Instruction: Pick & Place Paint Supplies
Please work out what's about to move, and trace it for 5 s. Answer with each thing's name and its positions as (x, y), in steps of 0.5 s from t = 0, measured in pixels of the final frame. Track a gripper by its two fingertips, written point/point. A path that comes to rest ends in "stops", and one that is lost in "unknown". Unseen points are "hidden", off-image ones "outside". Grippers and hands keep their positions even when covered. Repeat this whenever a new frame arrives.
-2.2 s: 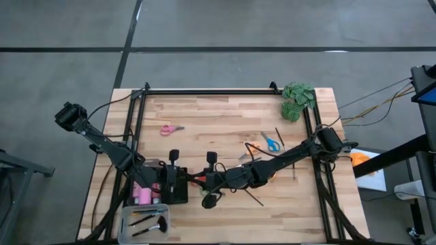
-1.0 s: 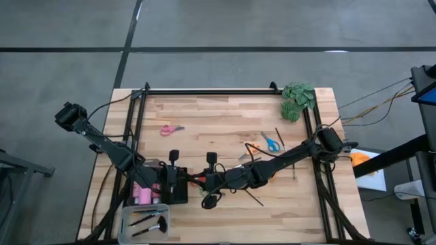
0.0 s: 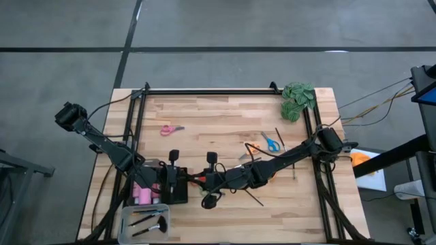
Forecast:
robot's left gripper: (196, 178)/(195, 178) (196, 178)/(195, 178) (196, 178)/(195, 178) (196, 177)/(195, 178) (196, 178)/(195, 178) (195, 178)/(195, 178) (195, 177)/(195, 178) (195, 175)/(195, 176) (185, 175)/(185, 175) (152, 206)/(152, 206) (137, 215)/(137, 215)
robot's right gripper: (188, 179)/(188, 179) (188, 179)/(188, 179) (188, 180)/(188, 179) (188, 183)/(188, 177) (188, 186)/(188, 173) (193, 184)/(191, 172) (224, 178)/(218, 167) (232, 174)/(228, 162) stops

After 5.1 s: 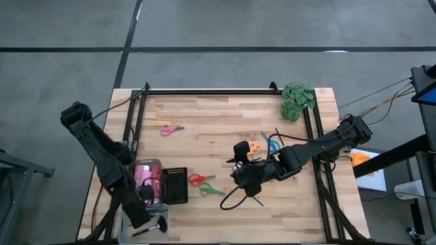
robot's left gripper: (138, 218)/(138, 218) (140, 222)/(141, 222) (143, 222)/(143, 222) (142, 219)/(145, 224) (143, 221)/(146, 225) (158, 205)/(161, 210) (186, 169)/(188, 176) (192, 160)/(194, 167) (192, 160)/(194, 166) (193, 161)/(195, 167) (207, 171)/(207, 178)
robot's right gripper: (231, 175)/(228, 162) (231, 175)/(228, 162) (231, 175)/(228, 162) (231, 175)/(228, 162) (231, 175)/(228, 162) (231, 175)/(228, 162) (231, 175)/(227, 162) (231, 175)/(227, 162) (230, 175)/(225, 163) (225, 175)/(226, 161) (239, 176)/(243, 165)

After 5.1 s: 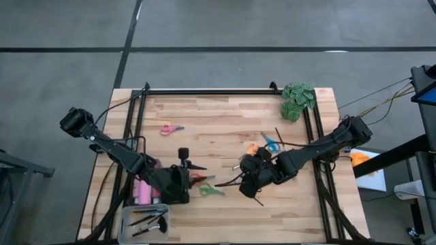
long thin paintbrush: (251, 195) (251, 195) (251, 195) (251, 195) (251, 193) (246, 195) (237, 200) (228, 203) (219, 206) (210, 208) (207, 211)
robot's left gripper: (208, 169)/(208, 176) (214, 167)/(213, 174) (209, 168)/(208, 175) (208, 169)/(207, 176) (208, 169)/(207, 176) (208, 169)/(207, 176) (208, 169)/(207, 176) (206, 167)/(205, 174) (190, 155)/(189, 162) (186, 154)/(185, 161) (186, 154)/(185, 161)
robot's right gripper: (241, 177)/(246, 166) (242, 191)/(247, 181) (239, 195)/(243, 184) (240, 194)/(244, 184) (241, 191)/(243, 187) (242, 189)/(242, 188) (241, 188)/(241, 188) (225, 202)/(225, 201) (218, 205)/(218, 204) (204, 212)/(204, 211) (197, 217)/(197, 216)

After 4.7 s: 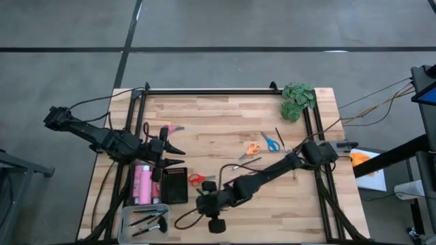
long thin paintbrush: (206, 209) (207, 212) (207, 215) (208, 218) stops
robot's right gripper: (200, 214)/(200, 213) (197, 219)/(197, 219) (197, 218)/(197, 217) (200, 221)/(200, 220) (198, 222)/(198, 222) (198, 222)/(198, 222) (198, 223)/(197, 220) (198, 225)/(196, 218) (198, 225)/(196, 218) (197, 221)/(196, 213) (199, 212)/(198, 204)

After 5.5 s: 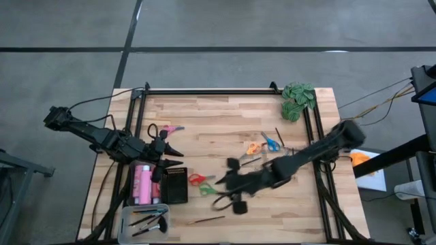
robot's left gripper: (184, 156)/(183, 163) (185, 156)/(184, 163) (186, 158)/(185, 164) (185, 159)/(185, 166) (193, 177)/(192, 184) (206, 193)/(206, 200) (205, 201)/(206, 208) (206, 214)/(207, 221) (204, 217)/(206, 229) (203, 217)/(204, 228) (208, 220)/(208, 230)
robot's right gripper: (217, 194)/(216, 186) (254, 166)/(253, 158) (272, 157)/(271, 149) (271, 158)/(270, 150) stops

